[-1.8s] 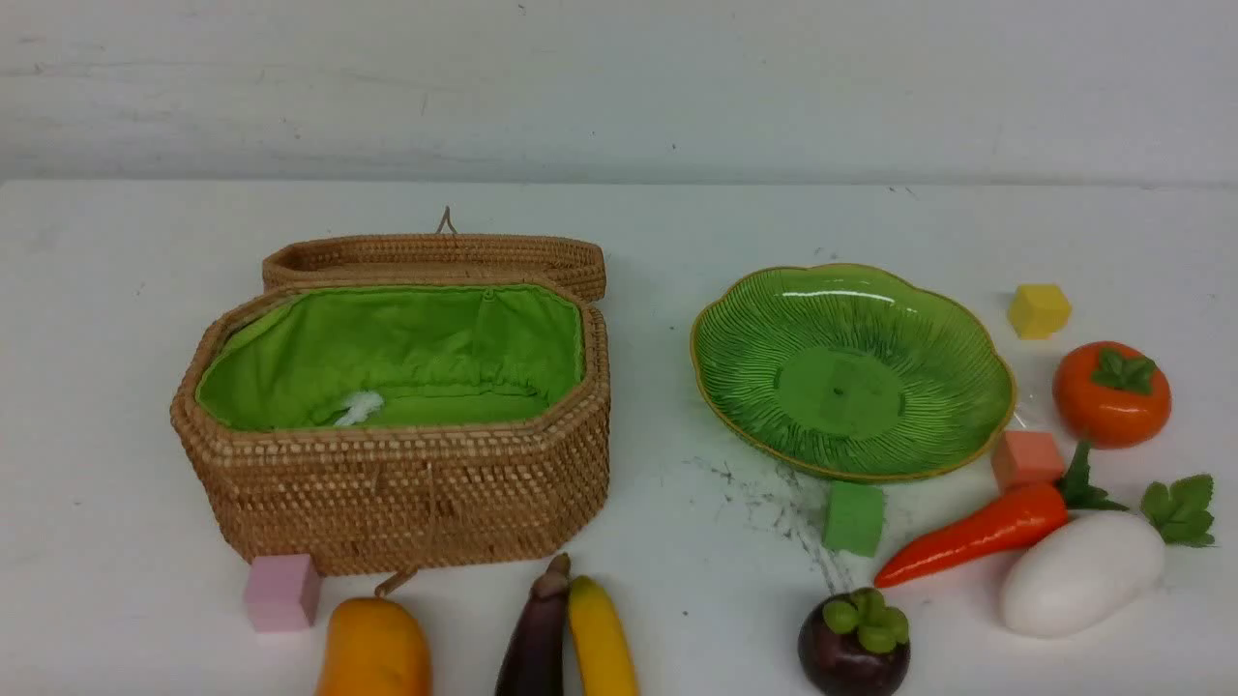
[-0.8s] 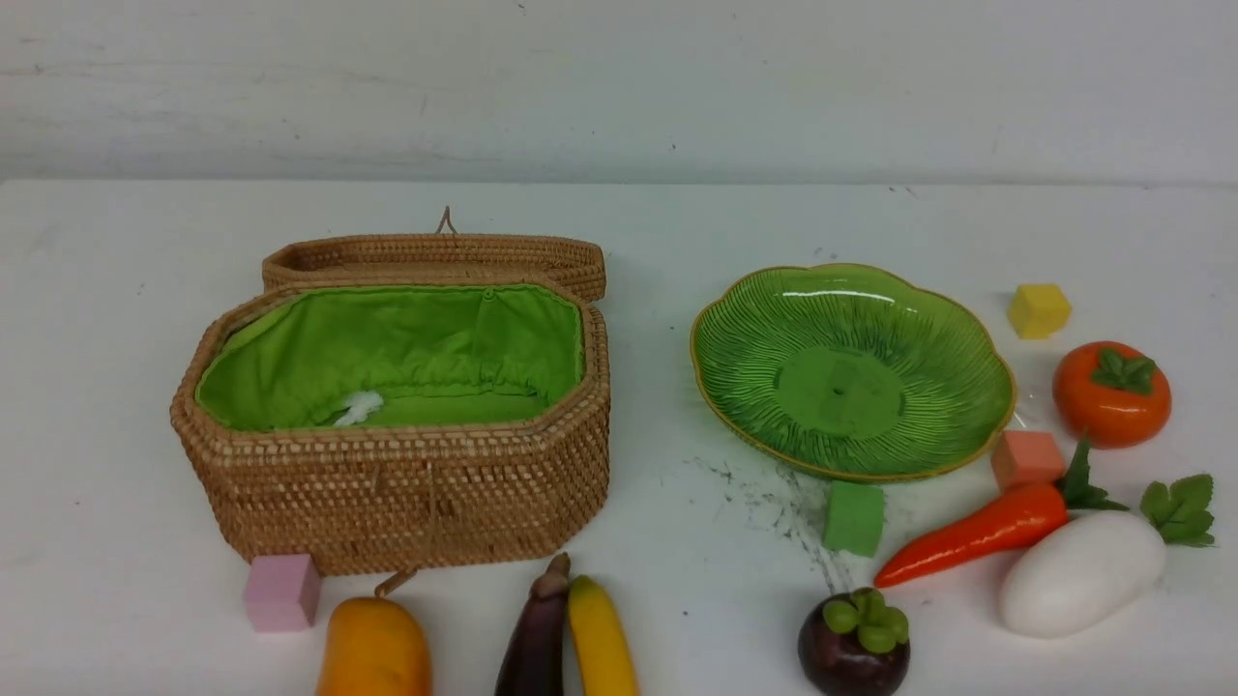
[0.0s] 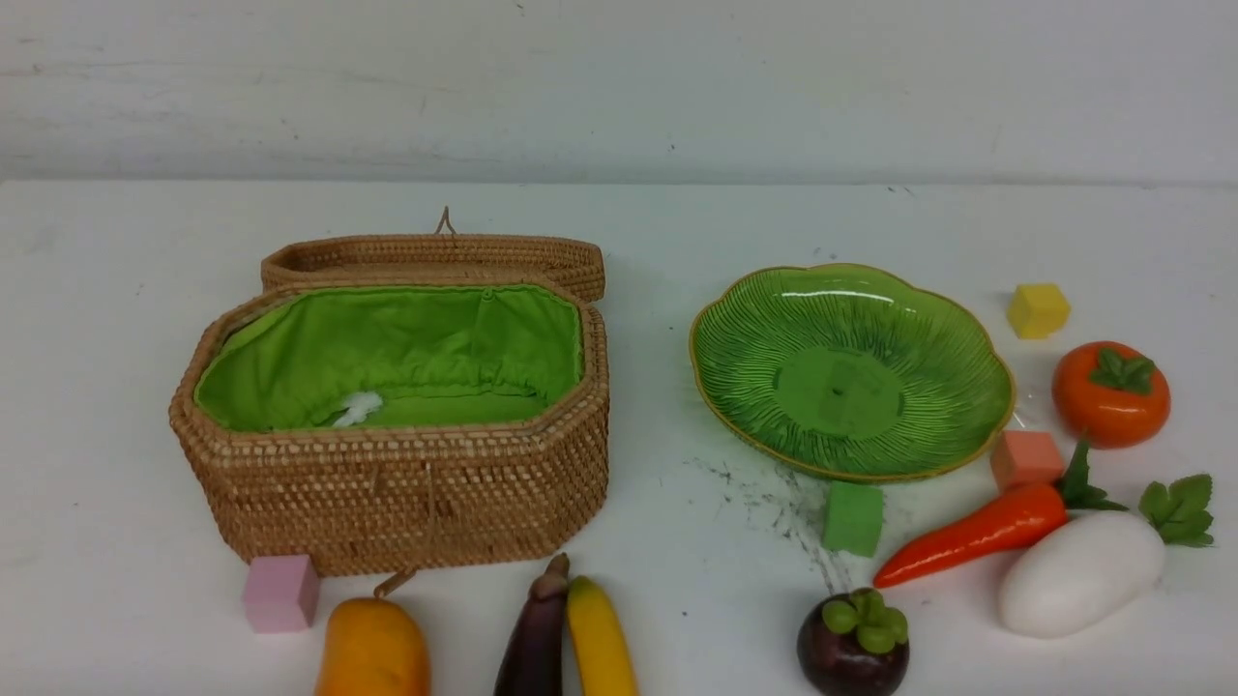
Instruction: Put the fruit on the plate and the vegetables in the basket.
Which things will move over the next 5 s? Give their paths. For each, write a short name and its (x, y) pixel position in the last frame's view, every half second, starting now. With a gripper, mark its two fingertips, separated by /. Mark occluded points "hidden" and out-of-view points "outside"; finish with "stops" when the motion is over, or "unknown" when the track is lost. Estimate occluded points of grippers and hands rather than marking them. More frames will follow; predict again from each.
orange mango: (373, 667) (373, 667) (373, 667) (373, 667) (373, 667) (373, 667) (359, 673) (485, 406) (783, 257) (808, 336) (805, 356)
robot's left gripper: outside outside outside outside (230, 651)/(292, 649) (272, 682)/(399, 682) (335, 693)/(438, 691) (417, 434)/(528, 434) (767, 230)/(856, 228) (797, 324)/(875, 329) (787, 327)/(868, 333)

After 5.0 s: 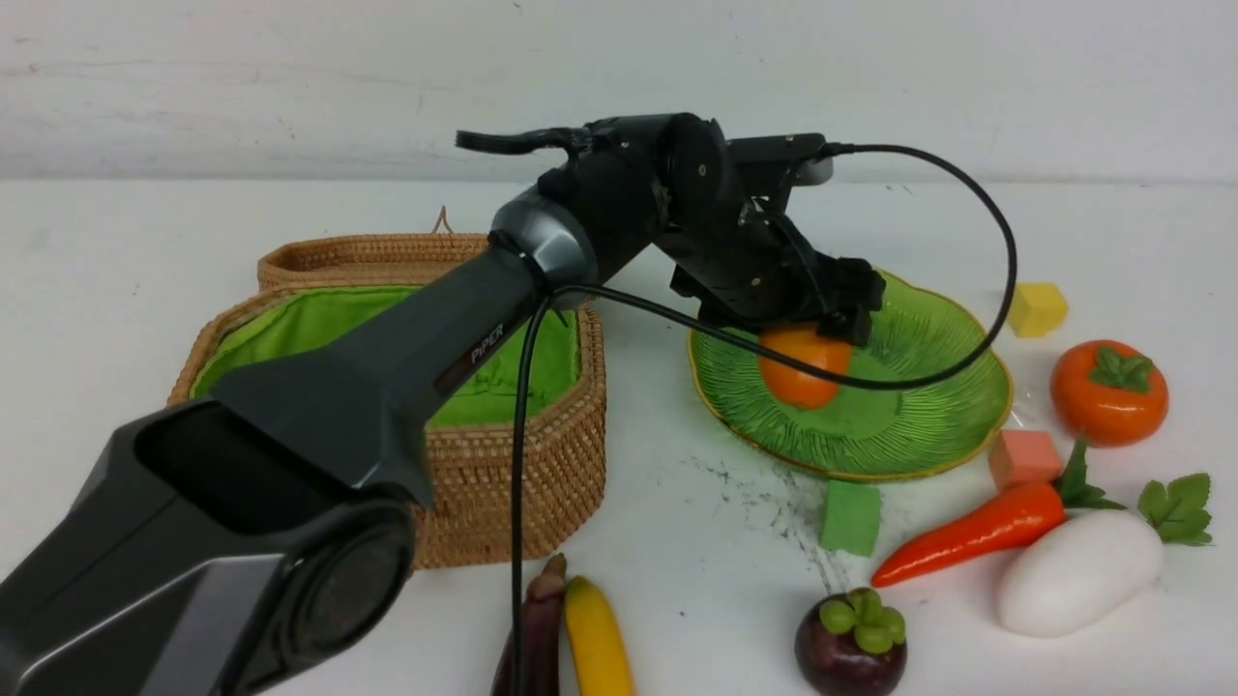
orange mango: (805, 356) (837, 330) (849, 325) (829, 350) (827, 374) (899, 397) stops
yellow banana: (604, 661) (604, 661) (604, 661) (604, 661) (604, 661) hidden hidden hidden (760, 562) (793, 338) (810, 366)
purple eggplant: (532, 653) (532, 653) (532, 653) (532, 653) (532, 653) hidden hidden hidden hidden (562, 659) (588, 661)
robot's left gripper: (787, 327)/(868, 333) (778, 318)/(862, 327) (762, 304)/(853, 313) (557, 175)/(669, 209) (440, 597)/(541, 641) (543, 694)/outside outside outside (752, 663)/(810, 676) (804, 274)/(857, 286) (826, 310)/(869, 316)

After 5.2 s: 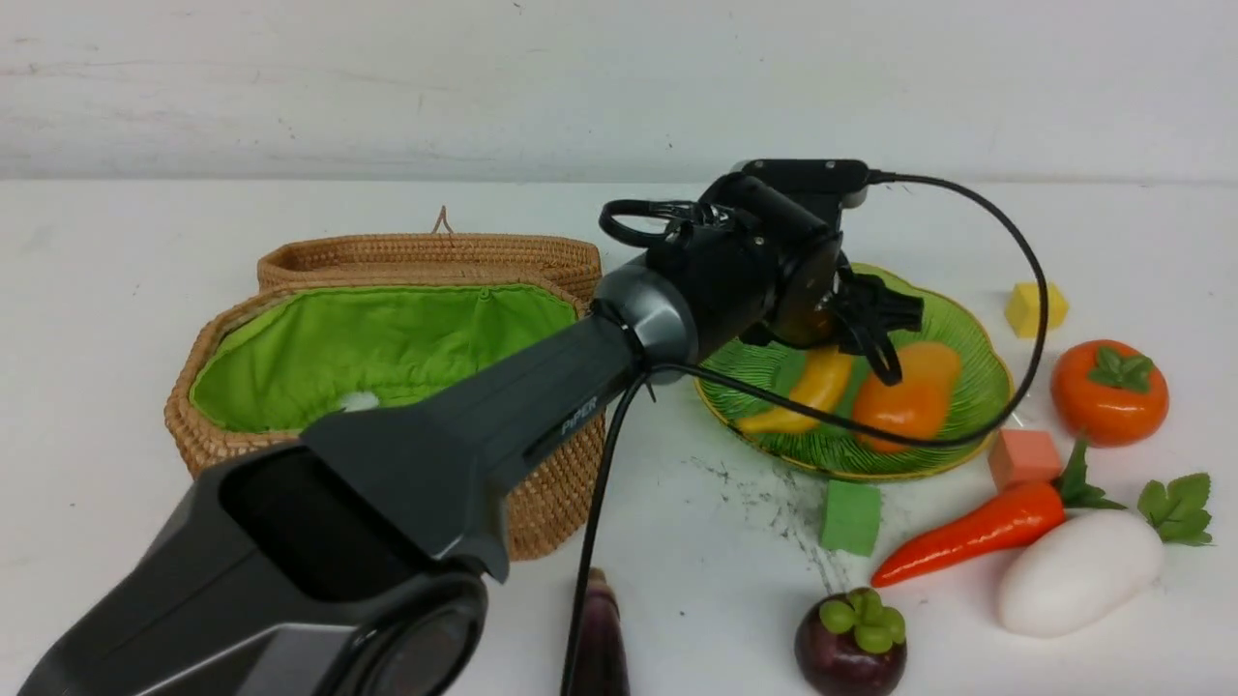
purple eggplant: (598, 661) (598, 661) (625, 659) (621, 664) (617, 670) (583, 632) (501, 532) (419, 431) hidden hidden hidden
robot's left gripper: (803, 324)/(867, 329) (767, 262)/(867, 268) (573, 207)/(678, 228) (510, 580)/(607, 584) (584, 665)/(673, 673) (579, 679)/(640, 691) (283, 199)/(346, 179) (307, 270)/(390, 240) (206, 249)/(295, 229) (90, 605)/(90, 605) (82, 662)/(82, 662)

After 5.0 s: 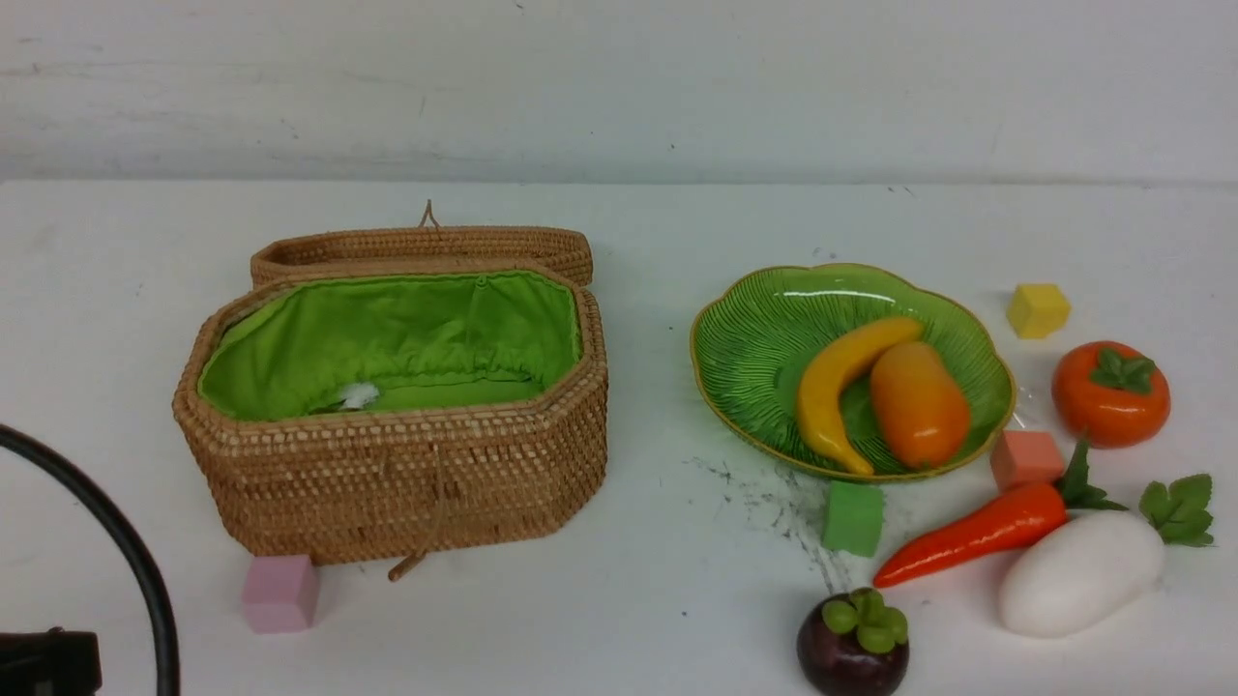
robot's left gripper: (82, 662)/(82, 662) (65, 614)/(65, 614) outside outside stops
robot's right gripper: outside outside outside outside outside outside outside outside outside (1193, 467)/outside (1117, 520)/(1198, 525)

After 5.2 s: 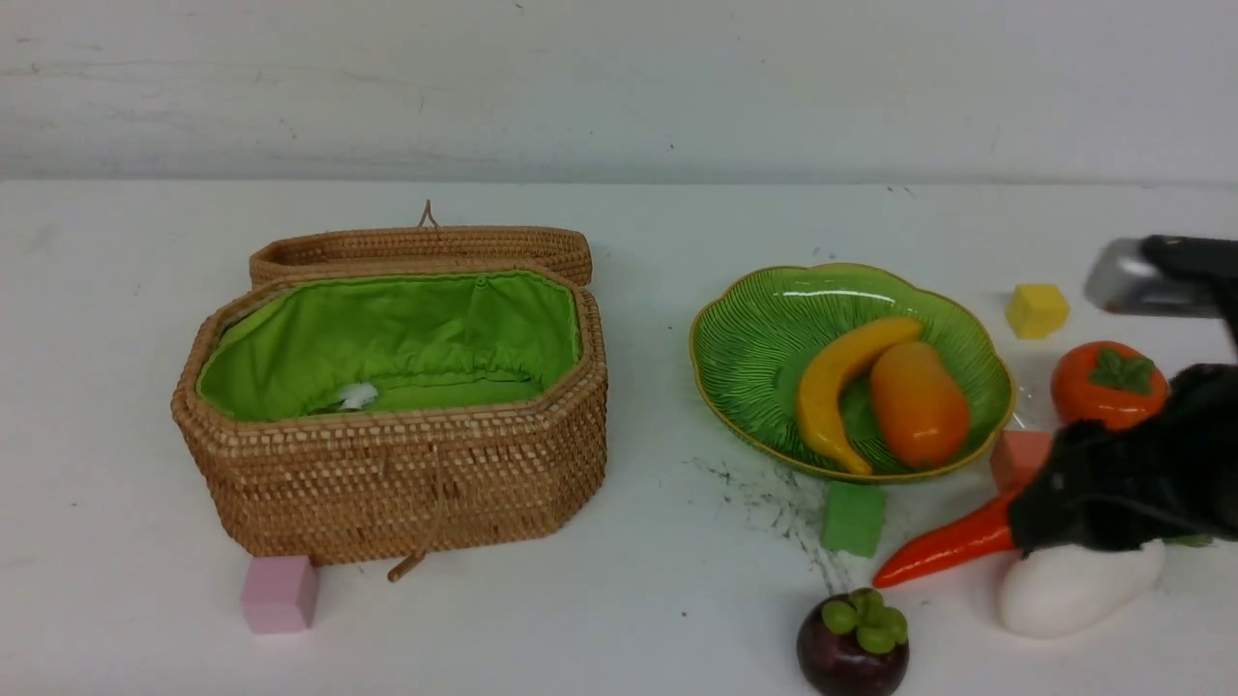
dark purple mangosteen: (853, 644) (851, 640) (849, 636) (826, 369) (812, 276) (814, 295) (816, 313) (815, 319) stops
robot's right gripper: (1004, 529)/(1104, 518) (805, 652)/(902, 637) (798, 671)/(878, 656) (790, 388)/(869, 380) (775, 291)/(840, 297) (766, 339)/(831, 343) (790, 286)/(862, 290) (1013, 193)/(1109, 204) (1082, 450)/(1187, 502) (1104, 503)/(1185, 577) (1054, 533)/(1128, 599)

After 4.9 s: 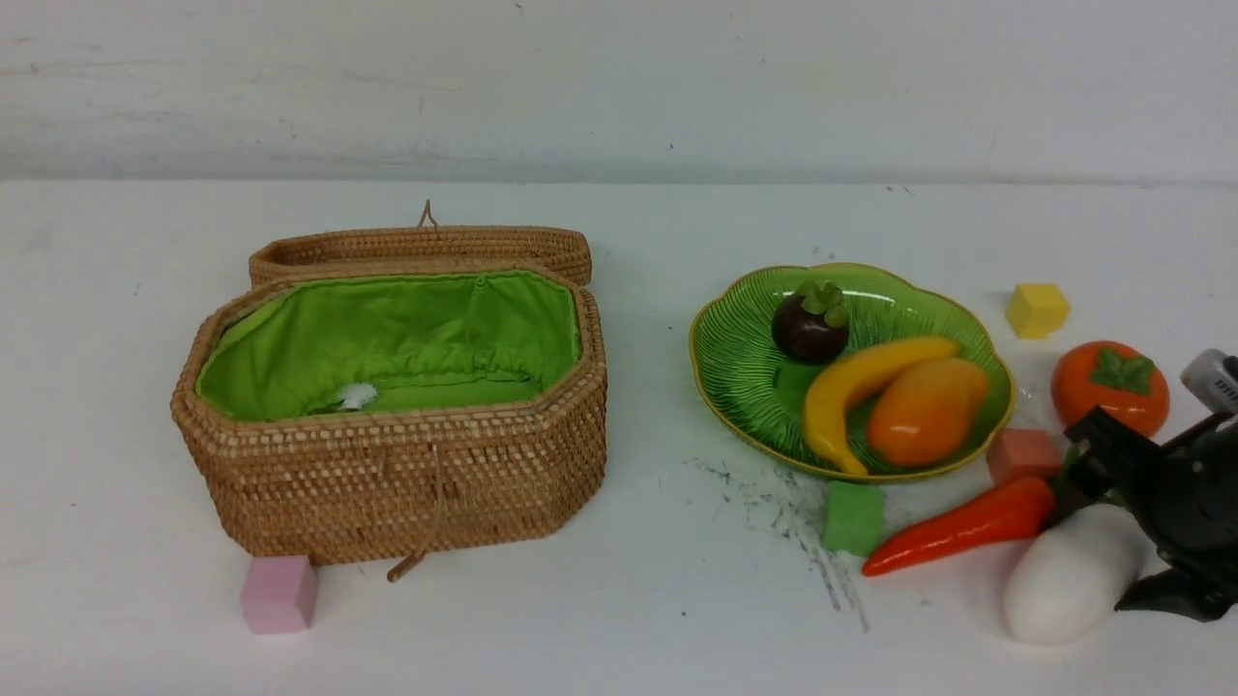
white radish with leaves: (1087, 557) (1139, 536) (923, 254) (575, 123) (413, 266) (461, 363) (458, 392) stops
orange carrot: (985, 520) (990, 520) (990, 520) (990, 520) (990, 520) (990, 520) (990, 520) (990, 520) (1005, 537) (998, 461) (954, 309)
robot's right gripper: (1050, 528)/(1123, 598) (1094, 502)/(1174, 564) (897, 238)/(978, 257) (486, 109)/(568, 95) (380, 295)/(452, 256) (673, 98)/(756, 65) (881, 70)/(968, 74) (997, 478)/(1078, 537) (943, 522)/(1012, 577) (993, 524)/(1041, 548) (756, 174)/(802, 168)

